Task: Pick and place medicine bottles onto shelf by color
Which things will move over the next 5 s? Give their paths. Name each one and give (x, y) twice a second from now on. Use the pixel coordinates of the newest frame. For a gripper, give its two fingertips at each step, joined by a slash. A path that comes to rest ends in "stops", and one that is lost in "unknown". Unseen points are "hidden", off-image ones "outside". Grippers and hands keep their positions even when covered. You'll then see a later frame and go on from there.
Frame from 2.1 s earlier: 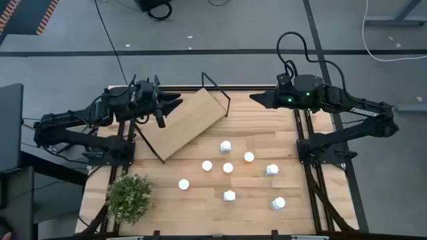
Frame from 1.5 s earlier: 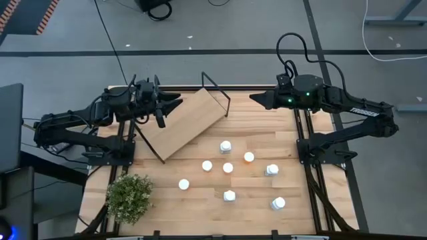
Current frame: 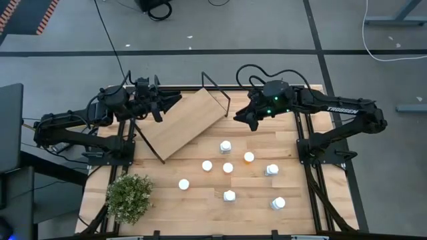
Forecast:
white medicine bottle: (225, 147) (225, 147) (225, 147) (225, 147) (225, 147) (225, 147) (225, 147) (225, 147) (225, 147) (222, 136) (215, 111)
robot's left gripper: (181, 92)/(182, 95) (182, 89)/(184, 94) (188, 90)/(192, 98) (169, 91)/(173, 99) (152, 89)/(157, 95) (149, 92)/(154, 99) stops
robot's right gripper: (234, 118)/(236, 114) (232, 118)/(235, 111) (233, 134)/(236, 124) (227, 147)/(229, 135) (225, 153)/(225, 140) (226, 154)/(227, 140) (227, 155)/(229, 141) (226, 154)/(227, 142) (224, 152)/(225, 144) (218, 145)/(219, 137) (211, 111)/(215, 104)

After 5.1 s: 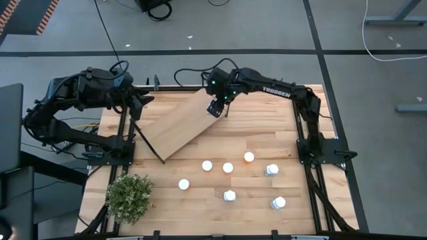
robot's left gripper: (150, 92)/(154, 98) (150, 92)/(154, 98) (150, 91)/(155, 97) (151, 90)/(156, 96) (151, 90)/(156, 96) (151, 90)/(156, 96) (171, 89)/(176, 95) (206, 95)/(215, 104) (211, 96)/(222, 108) (212, 97)/(223, 109) (210, 96)/(221, 106)
robot's right gripper: (213, 109)/(217, 103) (208, 110)/(213, 104) (213, 108)/(218, 102) (211, 111)/(216, 105) (210, 108)/(216, 102) (209, 107)/(215, 100) (214, 89)/(221, 81) (247, 71)/(254, 63) (268, 69)/(276, 60) (269, 70)/(278, 62) (270, 72)/(279, 64)

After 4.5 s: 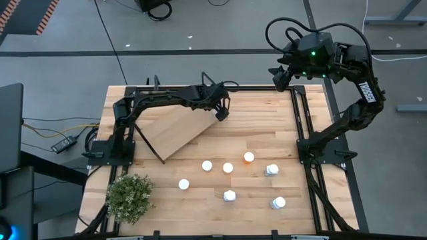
robot's left gripper: (212, 97)/(223, 109) (210, 96)/(221, 106) (208, 99)/(219, 108) (207, 101)/(217, 110) (204, 104)/(212, 112) (204, 108)/(210, 114) (204, 104)/(212, 112) (210, 93)/(221, 104) (214, 92)/(222, 104) (213, 95)/(221, 105) (212, 99)/(220, 108)
robot's right gripper: (269, 70)/(278, 62) (270, 72)/(279, 64) (270, 72)/(279, 64) (270, 72)/(279, 64) (270, 72)/(279, 63) (271, 72)/(279, 63) (272, 74)/(280, 65) (279, 71)/(287, 61) (282, 65)/(292, 56) stops

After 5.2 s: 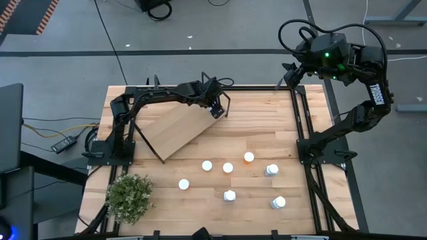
robot's left gripper: (212, 100)/(219, 108) (212, 103)/(216, 108) (209, 110)/(213, 116) (204, 109)/(210, 117) (200, 109)/(206, 117) (202, 128)/(205, 136) (211, 153)/(209, 168) (209, 156)/(208, 172) (207, 157)/(206, 173) (207, 160)/(207, 171) (207, 159)/(207, 169)
robot's right gripper: (283, 65)/(292, 55) (283, 65)/(292, 55) (283, 65)/(292, 55) (283, 65)/(292, 55) (282, 65)/(292, 56) (282, 66)/(291, 56) (282, 73)/(289, 63) (294, 72)/(302, 63) stops

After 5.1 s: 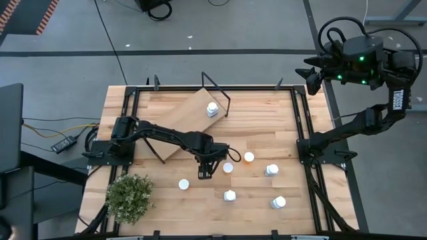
orange bottle with white cap: (208, 165) (203, 149) hidden hidden hidden hidden hidden hidden hidden hidden (201, 100)
robot's left gripper: (207, 158)/(208, 168) (202, 143)/(204, 153) (193, 110)/(196, 119) (193, 94)/(197, 101) (195, 95)/(200, 102) (197, 97)/(202, 103) (198, 95)/(204, 103) (195, 92)/(202, 101) (193, 93)/(201, 102) (198, 111)/(207, 121) (212, 133)/(217, 147)
robot's right gripper: (295, 70)/(303, 61) (295, 70)/(303, 61) (296, 69)/(305, 60) (294, 68)/(303, 59) (288, 69)/(297, 60) (288, 69)/(297, 60) (288, 69)/(297, 60) (288, 69)/(297, 60) (288, 69)/(297, 60) (288, 74)/(295, 64) (286, 73)/(294, 64)

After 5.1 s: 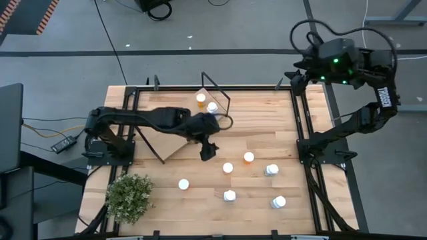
robot's left gripper: (214, 135)/(218, 149) (230, 149)/(232, 163) (231, 154)/(233, 168) (229, 158)/(231, 174) (229, 158)/(229, 174) (230, 160)/(229, 175) (232, 157)/(232, 173) (230, 159)/(230, 164) (229, 171)/(229, 171) (230, 171)/(230, 171) (222, 161)/(222, 161)
robot's right gripper: (285, 74)/(293, 66) (280, 84)/(288, 75) (291, 83)/(298, 74) stops

